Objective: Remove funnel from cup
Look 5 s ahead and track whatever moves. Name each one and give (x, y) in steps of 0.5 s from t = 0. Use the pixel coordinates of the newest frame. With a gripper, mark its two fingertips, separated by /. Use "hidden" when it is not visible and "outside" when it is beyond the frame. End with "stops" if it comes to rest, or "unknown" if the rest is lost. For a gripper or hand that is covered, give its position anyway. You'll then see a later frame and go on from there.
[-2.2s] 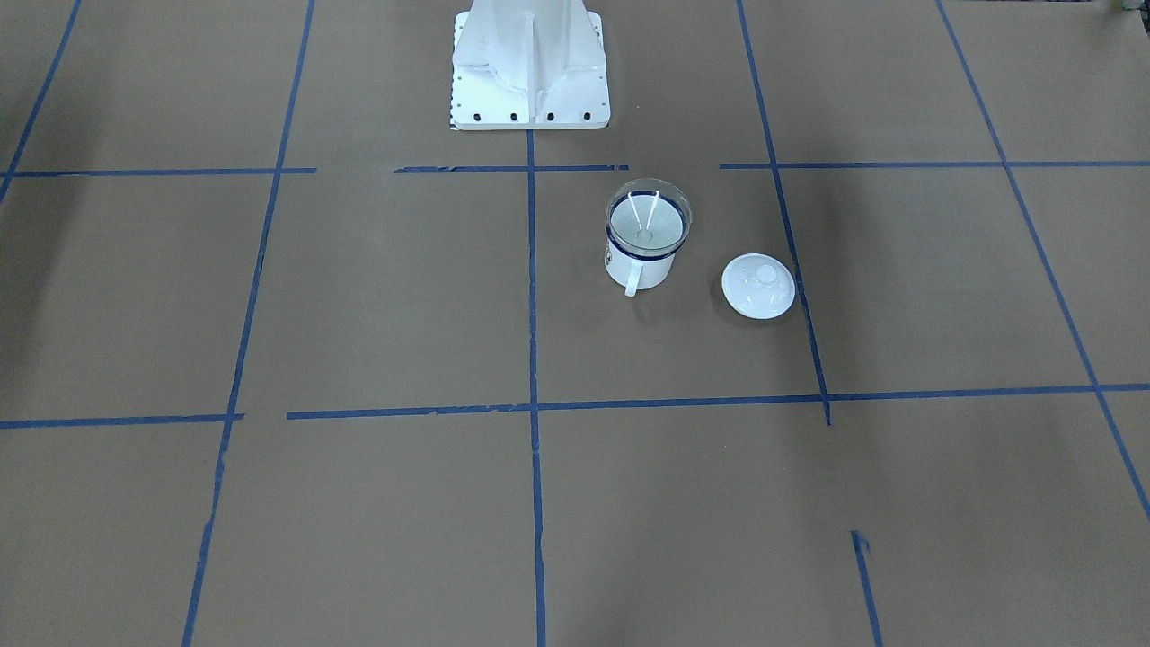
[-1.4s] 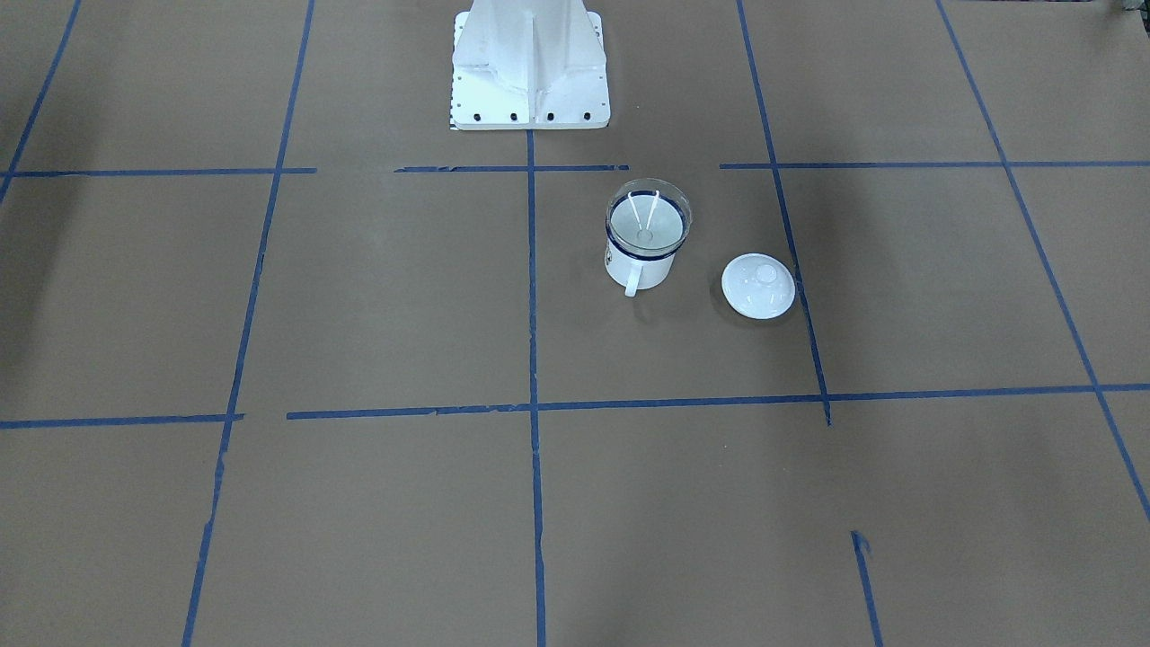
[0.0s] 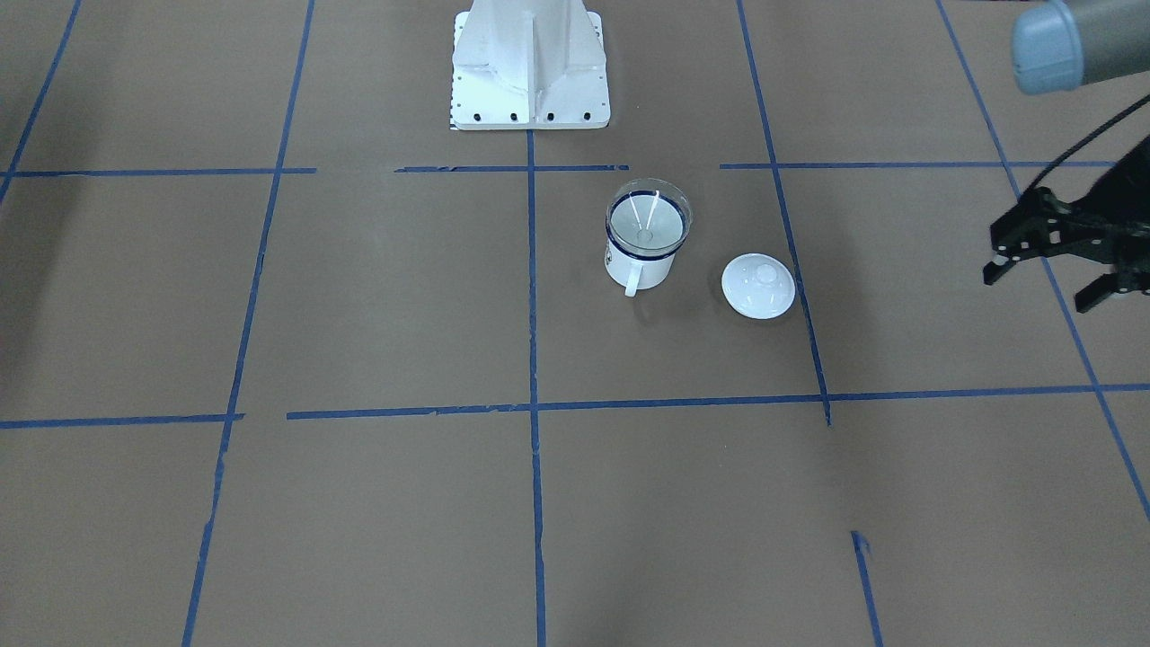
clear plastic funnel: (647, 221) (647, 221) (647, 221) (647, 221) (647, 221) (647, 221) (647, 221) (648, 218) (650, 209) (688, 188) (738, 228)
robot's left gripper: (1079, 306)/(993, 280) (866, 274)/(788, 255) (758, 244)/(686, 234) (679, 207)/(611, 207) (639, 205)/(574, 208) (640, 215)/(584, 219) (628, 224)/(595, 226) (613, 225)/(602, 225) (607, 213)/(604, 213) (642, 182)/(639, 182) (682, 204)/(678, 204)

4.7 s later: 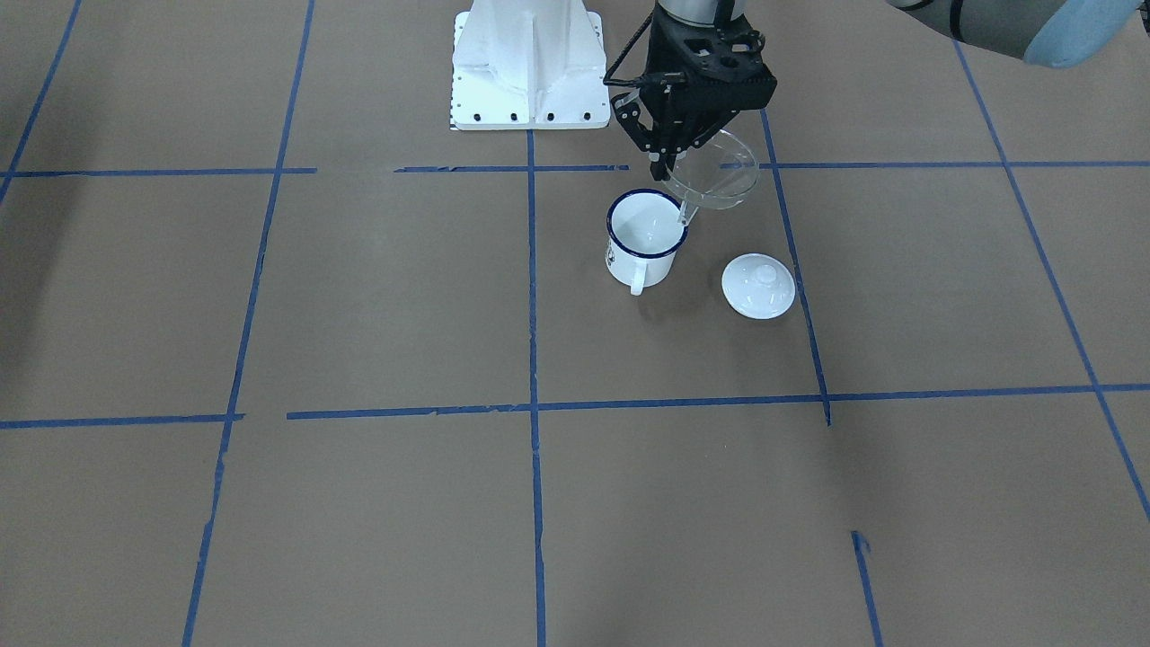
clear plastic funnel: (712, 176) (757, 267) (776, 352) (792, 436) (792, 464) (782, 464) stops
robot's left gripper: (661, 178)/(657, 178) (703, 249)/(700, 249) (762, 402)/(760, 403) (792, 468)/(791, 469) (776, 468)/(775, 469) (776, 468)/(773, 470) (786, 457)/(763, 471) (784, 430)/(741, 445) (801, 362)/(745, 377) (788, 311)/(725, 318) (811, 298)/(748, 300)

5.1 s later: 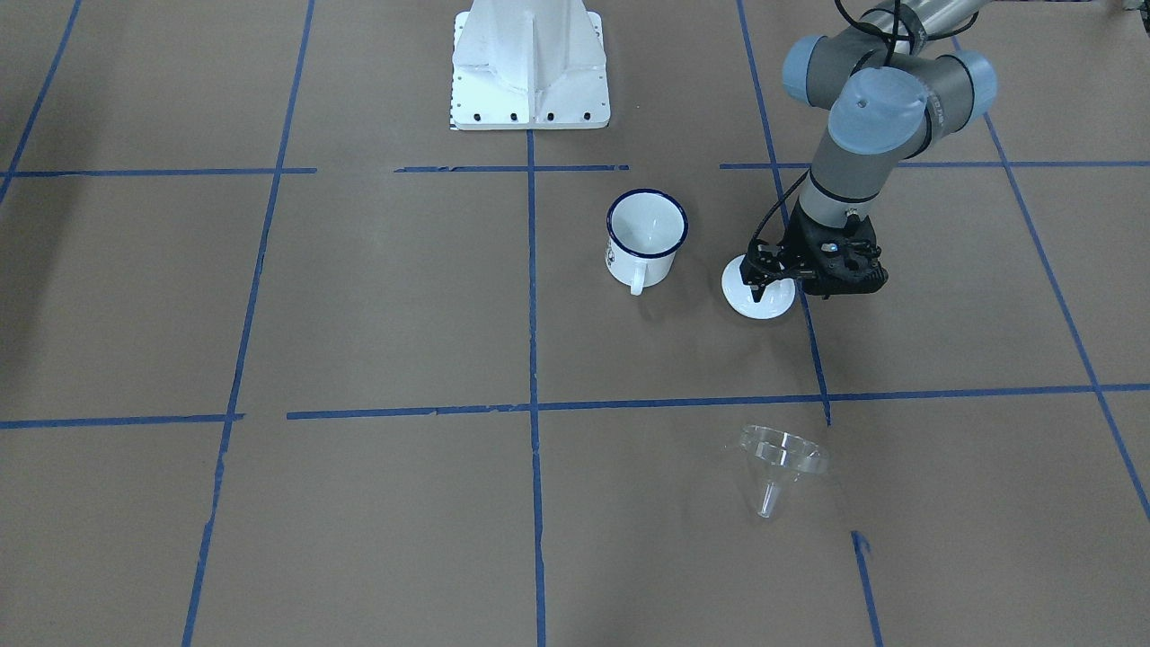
white round lid: (758, 286) (758, 286) (758, 286) (758, 286) (759, 285) (761, 282) (763, 279) (764, 234) (717, 213) (687, 215) (657, 217)
robot's left gripper: (818, 297)/(756, 299) (819, 295)/(758, 296) (801, 285)/(741, 285) (787, 278)/(731, 277) (780, 280)/(748, 280) (778, 280)/(754, 279) (785, 263)/(762, 263) (784, 223)/(758, 224) (716, 196)/(691, 200) (664, 203)/(639, 207) (661, 206)/(637, 209)

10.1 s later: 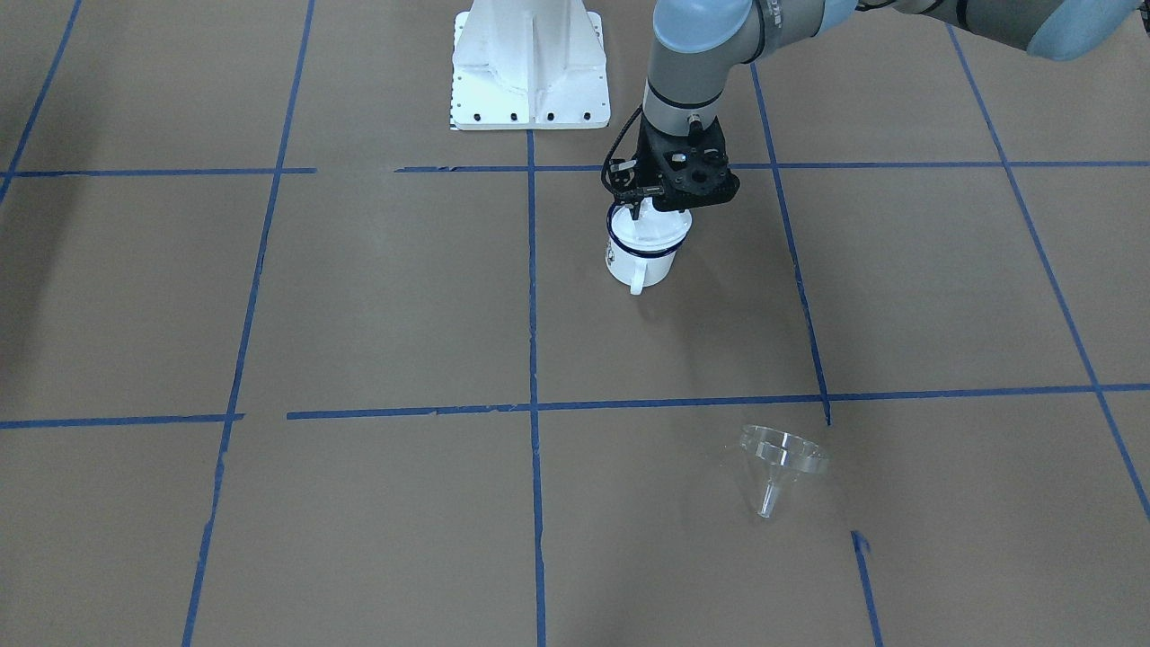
robot's left gripper: (671, 211)/(639, 216) (681, 207)/(628, 214) (672, 216)/(613, 222) (669, 224)/(606, 229) (668, 232)/(605, 236) (691, 247)/(626, 251) (860, 308)/(782, 305) outside/(1070, 325) outside outside outside

